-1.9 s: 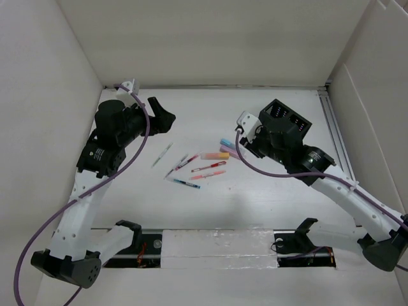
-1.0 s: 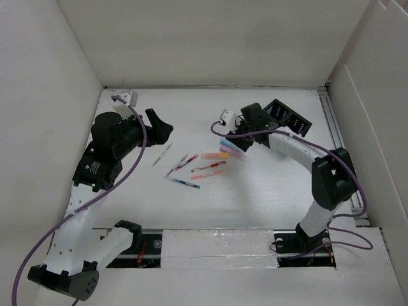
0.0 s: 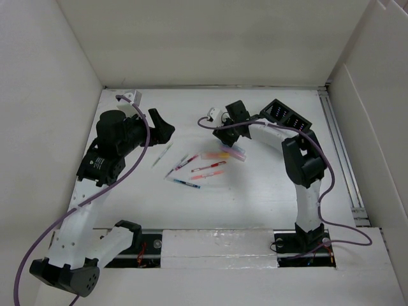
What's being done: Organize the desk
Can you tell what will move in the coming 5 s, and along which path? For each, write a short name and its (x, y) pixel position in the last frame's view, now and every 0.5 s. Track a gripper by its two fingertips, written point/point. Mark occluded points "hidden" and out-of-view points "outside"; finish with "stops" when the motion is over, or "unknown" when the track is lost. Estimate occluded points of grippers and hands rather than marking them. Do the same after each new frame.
blue highlighter: (233, 145) (234, 145) (256, 97) (298, 102) (296, 109) (293, 123) hidden (292, 127) (292, 127) (292, 127) hidden
purple highlighter: (233, 153) (233, 153) (233, 153) (233, 153) (233, 153) (233, 153) (233, 153) (233, 153) (233, 153) (235, 152) (247, 134)
robot's left gripper: (156, 128)/(173, 127) (156, 128)/(172, 126) (160, 124)/(176, 123) (165, 122)/(180, 122) (165, 126)/(180, 125) (164, 125)/(180, 124) (160, 121)/(175, 119) (160, 123)/(175, 121) stops
robot's right gripper: (223, 142)/(228, 133) (225, 141)/(227, 137) (246, 95)/(250, 91) (291, 97)/(295, 95) (292, 100)/(296, 98) (296, 97)/(304, 94) (236, 145)/(243, 135) (225, 154)/(231, 145) (221, 149)/(225, 142) (225, 146)/(228, 143) (232, 133)/(235, 129)

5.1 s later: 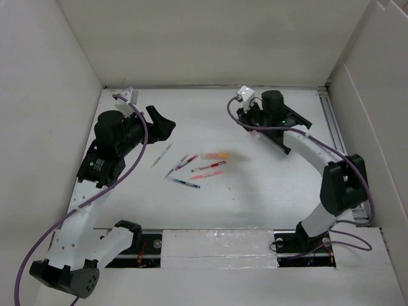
purple highlighter: (251, 129) (287, 111) (297, 114) (295, 127) (294, 130) (294, 130) (294, 130) (294, 130) hidden (294, 130) (294, 130)
orange highlighter: (215, 156) (215, 156) (215, 156) (215, 156) (215, 156) (215, 156) (215, 155) (216, 155) (243, 121) (295, 108) (300, 113)
robot's left gripper: (158, 124)/(173, 122) (162, 125)/(176, 123) (161, 125)/(175, 123) (161, 125)/(175, 123) (152, 114)/(168, 111) (151, 118)/(166, 115) (150, 119)/(166, 116) (150, 119)/(166, 116) (155, 116)/(170, 113) (159, 124)/(173, 122) (155, 129)/(171, 128)
robot's right gripper: (238, 121)/(241, 117) (289, 95)/(294, 93) (290, 100)/(295, 98) (291, 104)/(302, 99) (242, 116)/(243, 114) (211, 157)/(214, 146) (205, 160)/(207, 149) (206, 156)/(207, 152) (225, 121)/(227, 116) (294, 93)/(298, 91) (296, 101)/(300, 100)

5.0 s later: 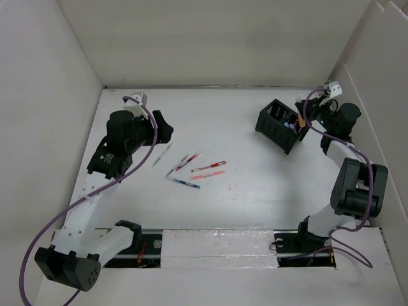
orange highlighter: (300, 113) (295, 122) stops
pale green pen: (162, 155) (162, 155) (162, 155) (162, 155) (162, 155) hidden hidden (166, 159) (168, 155) (171, 142) (198, 99)
robot's left gripper: (156, 128)/(171, 128) (159, 128)/(174, 128) (158, 120)/(174, 120) (135, 88)/(151, 85) (142, 83)/(157, 79) (145, 83)/(160, 79) (144, 83)/(161, 80) (134, 82)/(151, 79) (134, 85)/(151, 81) (137, 91)/(154, 87) (129, 81)/(147, 77)
robot's right gripper: (296, 101)/(301, 100) (294, 105)/(303, 101) (244, 107)/(244, 107) (183, 142)/(183, 136) (163, 153)/(160, 141) (161, 164)/(157, 153) (158, 163)/(156, 155) (164, 161)/(163, 159) (167, 160)/(167, 159) (163, 144)/(163, 143) (198, 94)/(198, 93)

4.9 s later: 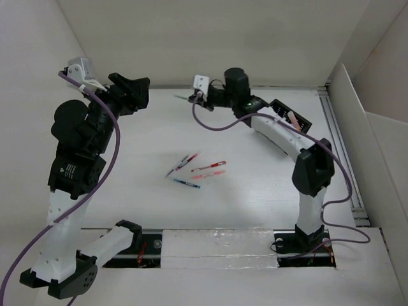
pale green pen: (190, 100) (253, 90) (272, 93) (280, 100) (274, 114) (272, 119) stops
robot's left gripper: (129, 81)/(147, 77) (145, 94)/(161, 91) (158, 99)/(174, 97) (163, 102)/(178, 100) (163, 103)/(179, 101) (160, 102)/(176, 100) (148, 105)/(165, 103) (146, 101)/(162, 99) stops
robot's right gripper: (188, 100)/(188, 99) (250, 85)/(251, 85) (273, 88)/(273, 88) (279, 92)/(280, 92) (275, 97)/(282, 92) (264, 86)/(264, 85) (204, 163)/(205, 159) (178, 184)/(178, 177) (173, 184)/(173, 177) (175, 177)/(175, 171) (173, 178)/(174, 173)

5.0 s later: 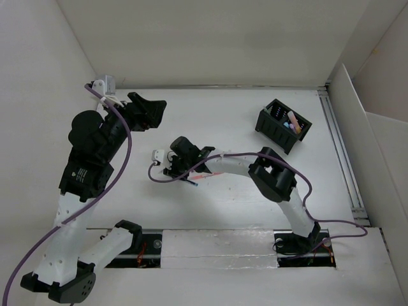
blue pen: (182, 179) (189, 181) (220, 114) (271, 89) (275, 97) (275, 112) hidden (275, 113) stops
dark pink pen: hidden hidden (188, 161) (188, 161) (188, 161) (188, 161) (188, 161) (188, 161) (188, 161) (192, 167) (193, 168)
robot's left gripper: (147, 101)/(164, 100) (148, 100)/(164, 99) (151, 100)/(167, 99) (152, 105)/(168, 103) (150, 105)/(166, 103) (150, 105)/(166, 103) (142, 99)/(159, 96) (136, 94)/(152, 91) stops
robot's right gripper: (173, 178)/(174, 172) (178, 180)/(178, 178) (202, 119)/(203, 117) (269, 78)/(270, 77) (274, 87)/(276, 86) (277, 89)/(281, 87) (204, 124)/(205, 121) (166, 166)/(163, 157) (168, 170)/(165, 162) (168, 170)/(167, 168) (168, 168)/(168, 167)

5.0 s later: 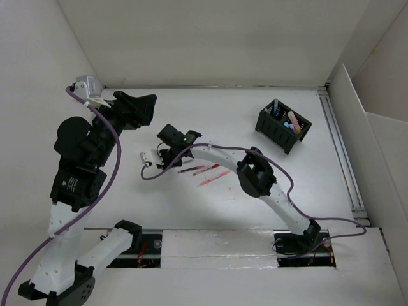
clear purple pen: (178, 164) (202, 100) (274, 91) (279, 102) (278, 113) stops
coral pen: (214, 178) (221, 187) (226, 197) (230, 206) (232, 211) (234, 212) stops
robot's left gripper: (137, 96)/(154, 94) (139, 97)/(156, 94) (162, 107)/(177, 106) (171, 110)/(186, 111) (210, 109)/(228, 118) (231, 177)/(242, 191) (223, 208)/(233, 222) (238, 200)/(246, 213) (246, 197)/(252, 206) (250, 198)/(254, 207) (247, 202)/(251, 209)
robot's right gripper: (168, 167)/(168, 165) (192, 98)/(193, 96) (272, 79)/(273, 79) (278, 85)/(280, 84) (278, 93)/(283, 91) (294, 104)/(297, 102) (287, 119)/(288, 118) (287, 135)/(289, 134) stops

